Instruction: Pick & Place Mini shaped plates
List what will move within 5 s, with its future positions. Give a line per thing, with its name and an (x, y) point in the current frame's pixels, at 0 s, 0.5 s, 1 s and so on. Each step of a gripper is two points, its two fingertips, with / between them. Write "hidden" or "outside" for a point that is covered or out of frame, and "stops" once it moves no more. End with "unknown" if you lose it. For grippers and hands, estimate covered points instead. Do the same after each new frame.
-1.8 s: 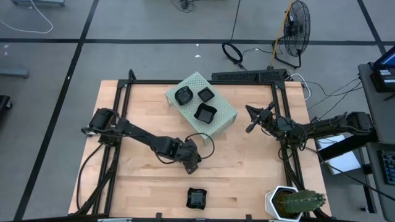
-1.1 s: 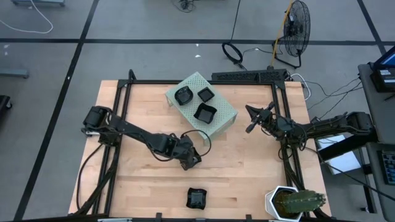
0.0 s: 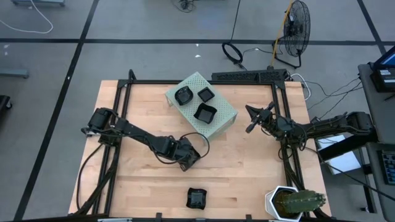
black square mini plate: (191, 157) (197, 141) (202, 124) (207, 112) stops
black square mini plate: (196, 199) (196, 199) (196, 199) (196, 199) (196, 199) (196, 199) (196, 199) (198, 195) (196, 194) (200, 164) (205, 134)
robot's left gripper: (184, 152)/(185, 154) (188, 160)/(188, 160) (199, 133)/(200, 133) (199, 107)/(199, 108) (199, 107)/(200, 108) (201, 138)/(204, 146) (195, 181)/(196, 191) (195, 181)/(196, 191) (198, 186)/(198, 187) (208, 140)/(208, 140) (199, 100)/(200, 101)

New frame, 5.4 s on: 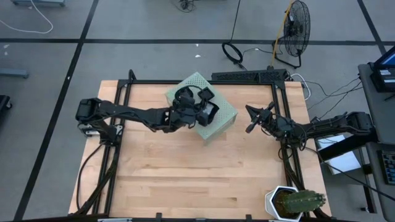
robot's left gripper: (201, 103)/(202, 103) (202, 105)/(205, 107) (184, 95)/(191, 101) (154, 106)/(159, 116) (157, 115)/(159, 124) (156, 122)/(157, 131) stops

